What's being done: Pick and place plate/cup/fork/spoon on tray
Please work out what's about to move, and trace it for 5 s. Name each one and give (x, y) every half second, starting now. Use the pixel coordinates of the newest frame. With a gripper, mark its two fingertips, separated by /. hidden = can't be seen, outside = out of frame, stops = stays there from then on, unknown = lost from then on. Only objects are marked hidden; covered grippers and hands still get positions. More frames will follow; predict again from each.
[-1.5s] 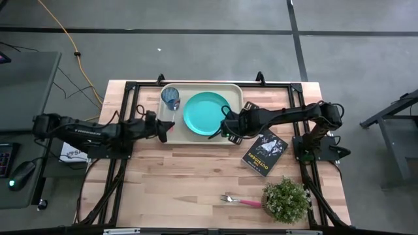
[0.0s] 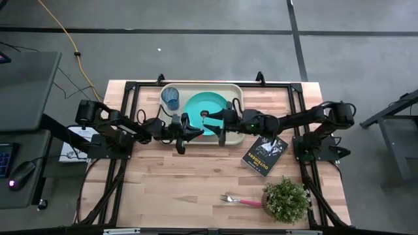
spoon with orange handle: (202, 125) (202, 125) (202, 126) (205, 131) (208, 136) stops
robot's left gripper: (204, 132)/(204, 132) (204, 133)/(204, 133) (204, 133)/(204, 133) (204, 128)/(204, 133) (206, 134)/(206, 143) (208, 129)/(209, 138) (207, 127)/(208, 131) (203, 126)/(206, 133) (206, 128)/(208, 137) (209, 127)/(212, 136) (209, 129)/(209, 130)
robot's right gripper: (204, 125)/(206, 117) (204, 120)/(206, 112) (206, 114)/(206, 114) (222, 113)/(222, 113) (210, 127)/(210, 127) (210, 129)/(210, 129) stops

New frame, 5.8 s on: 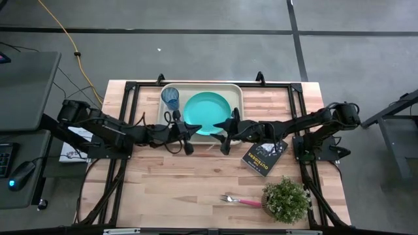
spoon with orange handle: (215, 144) (219, 149) (219, 149) (218, 149) (217, 148) (217, 148) (216, 149) (217, 138) (210, 129) (203, 129) (198, 127)
robot's left gripper: (202, 127)/(202, 127) (203, 129)/(203, 129) (198, 133)/(198, 133) (192, 136)/(192, 136) (192, 136)/(192, 136) (192, 135)/(192, 135) (192, 135)/(192, 135) (191, 130)/(192, 134) (207, 131)/(208, 140) (188, 126)/(188, 135) (190, 125)/(190, 134)
robot's right gripper: (211, 134)/(214, 126) (213, 135)/(216, 127) (226, 153)/(229, 147) (215, 152)/(221, 148) (214, 150)/(219, 147) (214, 151)/(215, 151) (217, 154)/(217, 154) (221, 140)/(221, 140) (212, 133)/(212, 133) (203, 135)/(203, 135) (199, 135)/(199, 135)

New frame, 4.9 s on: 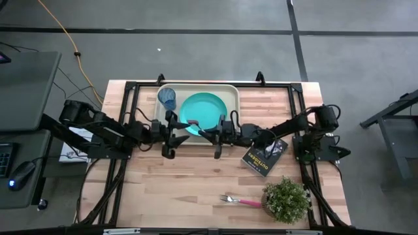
spoon with orange handle: (198, 127) (197, 130) (198, 132) (197, 130) (195, 127) (172, 117) hidden hidden hidden hidden (175, 122)
robot's left gripper: (190, 126)/(190, 136) (192, 123)/(193, 132) (192, 123)/(192, 126) (191, 123)/(191, 123) (183, 118)/(183, 118) (170, 105)/(170, 105) (171, 96)/(171, 96) (167, 93)/(167, 93) (175, 100)/(175, 100) (171, 104)/(171, 104) (176, 107)/(176, 107)
robot's right gripper: (199, 133)/(199, 133) (199, 136)/(199, 136) (199, 137)/(199, 137) (199, 138)/(200, 136) (209, 140)/(211, 131) (216, 134)/(219, 125) stops

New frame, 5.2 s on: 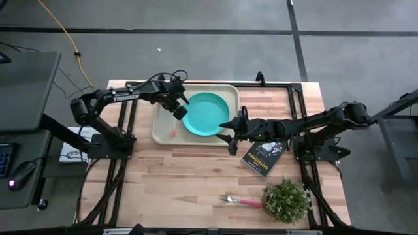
robot's left gripper: (176, 107)/(176, 107) (178, 109)/(178, 109) (179, 110)/(179, 110) (179, 109)/(180, 110) (180, 107)/(182, 108) (192, 100)/(194, 103) (193, 125)/(193, 129) (177, 126)/(177, 131) stops
robot's right gripper: (216, 135)/(219, 126) (216, 135)/(219, 126) (216, 135)/(219, 126) (216, 135)/(219, 126) (216, 135)/(219, 126) (216, 135)/(219, 126) (216, 135)/(219, 126) (216, 135)/(219, 126) (216, 137)/(218, 128) (215, 152)/(213, 143) (229, 189)/(229, 177)

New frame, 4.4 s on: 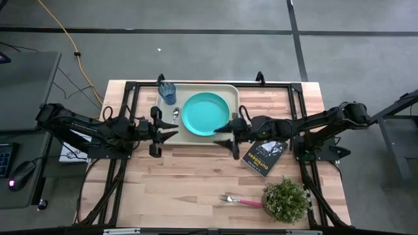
fork with pink handle: (241, 201) (241, 201) (241, 201) (241, 201) (241, 201) (236, 199) (227, 188) (223, 168) (218, 149) (214, 130) (208, 123)
robot's left gripper: (178, 127)/(178, 131) (178, 127)/(178, 131) (178, 127)/(178, 131) (178, 127)/(178, 131) (178, 127)/(178, 131) (178, 127)/(178, 131) (178, 125)/(178, 129) (178, 122)/(178, 126) (183, 129)/(183, 140) (194, 124)/(197, 136) (198, 120)/(201, 131)
robot's right gripper: (213, 141)/(214, 132) (229, 180)/(228, 169) (236, 210)/(238, 200) (240, 209)/(243, 200) (246, 204)/(248, 194) (246, 199)/(247, 197) (232, 193)/(232, 192) (230, 170)/(231, 169) (208, 146)/(209, 145) (210, 126)/(210, 125) (204, 125)/(204, 124)

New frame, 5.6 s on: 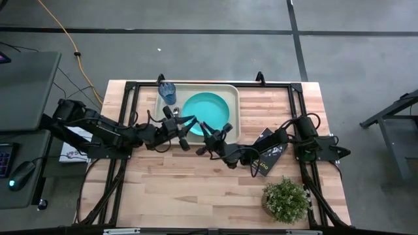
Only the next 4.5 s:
fork with pink handle: (199, 124) (188, 121) (170, 117) hidden (170, 122) (170, 122) (172, 122) stops
robot's left gripper: (195, 116)/(197, 120) (195, 116)/(195, 116) (170, 110)/(170, 110) (169, 112)/(169, 112) (178, 113)/(178, 113) (180, 119)/(180, 119) (183, 118)/(183, 118) (187, 120)/(187, 120) (181, 114)/(181, 114) (175, 111)/(175, 111)
robot's right gripper: (202, 125)/(202, 125) (200, 130)/(206, 124) (211, 131)/(220, 122) (218, 131)/(226, 122) stops

